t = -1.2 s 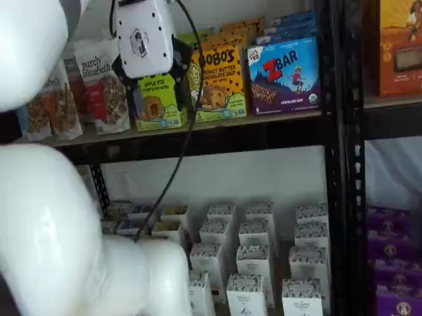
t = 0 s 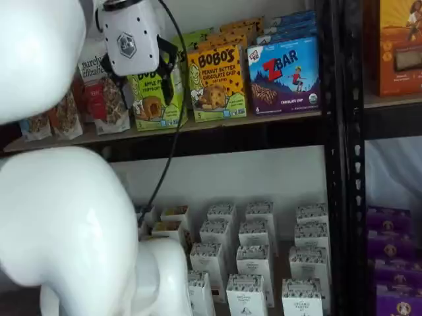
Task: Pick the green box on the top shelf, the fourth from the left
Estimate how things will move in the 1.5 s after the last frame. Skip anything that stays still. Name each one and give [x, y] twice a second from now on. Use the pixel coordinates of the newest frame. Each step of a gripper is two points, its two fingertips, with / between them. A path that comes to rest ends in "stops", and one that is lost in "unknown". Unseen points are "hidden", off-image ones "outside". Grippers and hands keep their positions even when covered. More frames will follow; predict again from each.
white gripper with black fingers: [127, 109]/[167, 105] [123, 102]/[161, 98] [122, 93]/[157, 90] [124, 89]/[159, 85]

